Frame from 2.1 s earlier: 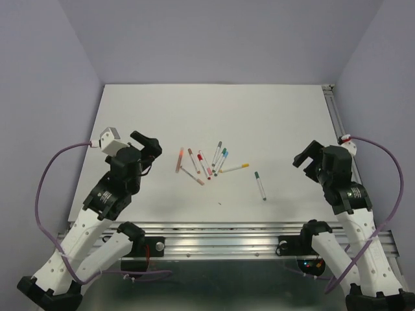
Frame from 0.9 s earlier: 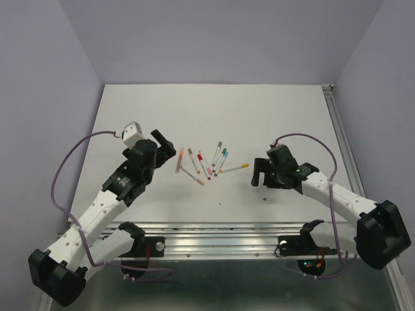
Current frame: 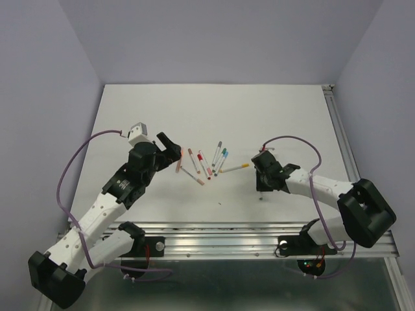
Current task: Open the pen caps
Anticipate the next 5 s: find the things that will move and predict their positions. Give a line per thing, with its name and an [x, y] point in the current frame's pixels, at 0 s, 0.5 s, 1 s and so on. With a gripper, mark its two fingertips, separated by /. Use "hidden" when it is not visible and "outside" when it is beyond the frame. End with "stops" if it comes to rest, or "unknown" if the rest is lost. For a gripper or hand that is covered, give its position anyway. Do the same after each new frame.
white pen body with dark green end: [260, 186] [243, 181] [234, 182] [231, 184] [230, 183] [231, 183] [234, 180] [238, 185] [267, 150] [268, 156] [267, 157]
dark green pen cap: hidden [235, 166] hidden hidden [226, 170] hidden hidden hidden hidden [160, 143] [161, 152]
robot's left gripper: [160, 156]/[179, 147] [198, 162]/[213, 158] [218, 167]/[232, 166] [226, 164]/[231, 163] [228, 163]/[231, 163] [230, 162]/[232, 162] [221, 133]/[223, 132] [176, 118]/[178, 117] [158, 133]/[160, 132] [156, 140]/[159, 139] [158, 146]/[164, 144]
robot's right gripper: [258, 188]/[258, 188] [241, 182]/[241, 182] [231, 183]/[231, 183] [230, 185]/[230, 185] [228, 184]/[228, 184] [224, 183]/[227, 181] [226, 189]/[227, 189] [233, 194]/[234, 194] [264, 149]/[266, 150] [267, 155]/[270, 156] [263, 155]/[273, 157]

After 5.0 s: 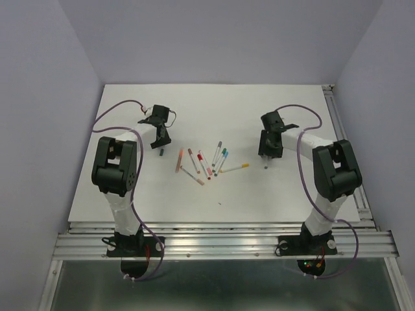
white pen body with yellow end: [233, 168] [233, 168] [233, 168] [233, 168] [233, 168] [237, 171] [238, 172] [239, 172] [240, 173] [243, 174] [244, 173]
robot's left gripper: [158, 146]/[164, 144] [152, 126]/[172, 119] [216, 146]/[234, 153] [233, 157]/[247, 167] [233, 165]/[242, 172] [236, 168]/[240, 171] [237, 170]/[239, 172] [240, 167]/[242, 168] [242, 168]/[244, 169] stops
robot's right gripper: [263, 155]/[273, 157] [255, 134]/[275, 139] [265, 145]/[284, 156] [268, 154]/[285, 165] [265, 156]/[284, 165] [266, 157]/[285, 166] [267, 157]/[285, 165] [258, 158]/[273, 160] [248, 157]/[260, 157] [240, 157]/[249, 158] [239, 156]/[242, 157]

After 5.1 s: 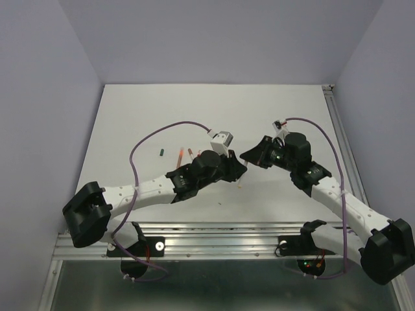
white pen body with yellow end: [244, 173] [243, 171] [244, 170] [243, 179] [243, 193] [257, 161] stops
robot's left gripper: [244, 167]/[246, 167] [244, 165]/[250, 167] [249, 168]/[250, 169] [248, 198]/[250, 199] [248, 190]/[250, 190] [261, 156]/[263, 156] [258, 159]/[260, 159] [256, 159]/[263, 159] [247, 145]/[255, 146] [181, 174]/[201, 167] [162, 189]/[180, 177]
robot's right gripper: [240, 156]/[240, 156] [240, 154]/[242, 155] [240, 153]/[242, 153] [252, 128]/[254, 129] [274, 137]/[276, 138] [288, 160]/[289, 161] [288, 164]/[289, 165] [289, 166]/[291, 167] [282, 168]/[284, 169] [240, 164]/[242, 164] [180, 148]/[182, 147]

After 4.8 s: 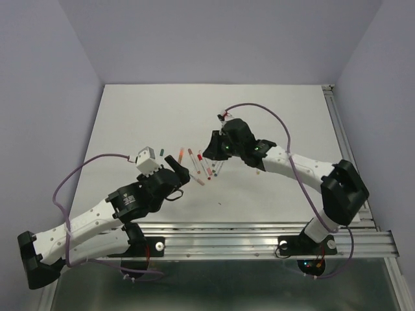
robot's left gripper: [168, 180]/[186, 169] [159, 194]/[176, 181] [159, 195]/[176, 183] [162, 192]/[180, 181] [167, 186]/[186, 177] [163, 158]/[183, 151] [171, 154]/[190, 151] [172, 158]/[188, 157] [175, 160]/[183, 159] [179, 158]/[180, 158] [175, 151]/[176, 151]
robot's right gripper: [204, 153]/[206, 153] [170, 157]/[172, 157] [164, 159]/[172, 155] [160, 158]/[174, 151] [197, 130]/[219, 126] [248, 167]/[267, 169] [253, 167]/[270, 170] [249, 170]/[267, 173] stops

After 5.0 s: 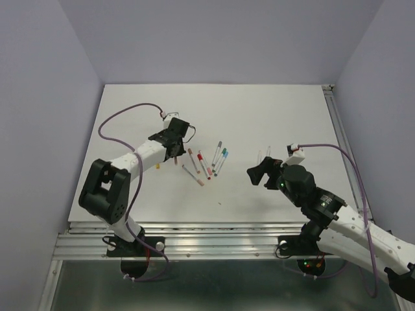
orange highlighter body: [176, 153] [204, 166] [227, 183] [232, 184] [235, 187] [240, 233] [237, 199] [249, 163] stops
translucent orange highlighter cap: hidden [209, 155] hidden [237, 174] [239, 176] hidden hidden [281, 170] [278, 172] [277, 172] [269, 172]
robot's left gripper: [175, 151]/[176, 151] [203, 161]/[205, 161] [229, 181]/[230, 181] [234, 181]/[235, 181] [236, 184]/[237, 185] [241, 228]/[243, 228] [235, 190]/[236, 190] [249, 158]/[251, 159] [252, 158]/[254, 158] [251, 159]/[259, 159] [235, 150]/[248, 151]
robot's right gripper: [248, 169]/[266, 171] [239, 167]/[253, 166] [227, 170]/[241, 172] [232, 166]/[237, 168] [236, 167]/[237, 168] [263, 134]/[265, 135] [273, 141]/[275, 142] [283, 159]/[284, 161] [279, 161]/[281, 162] [279, 162]/[280, 163] [276, 163]/[277, 164]

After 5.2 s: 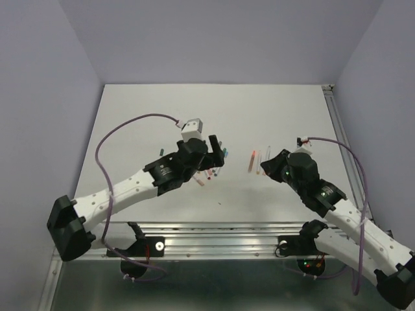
translucent orange highlighter cap: [265, 172] [219, 166] [177, 161] [173, 162] [174, 162] [172, 163] hidden hidden hidden hidden hidden
robot's left gripper: [203, 156]/[223, 154] [175, 188]/[193, 181] [174, 194]/[192, 186] [172, 194]/[190, 185] [172, 194]/[190, 185] [174, 192]/[192, 181] [176, 179]/[192, 167] [178, 176]/[193, 167] [183, 176]/[189, 173] [185, 180]/[187, 179] [206, 164]/[207, 165]
robot's right gripper: [262, 163]/[264, 164] [203, 154]/[204, 154] [170, 156]/[172, 156] [162, 160]/[168, 159] [159, 154]/[177, 149] [214, 143]/[236, 148] [257, 155]/[275, 166] [261, 158]/[279, 169] [262, 158]/[280, 169] [260, 162]/[278, 171] [229, 166]/[243, 165]

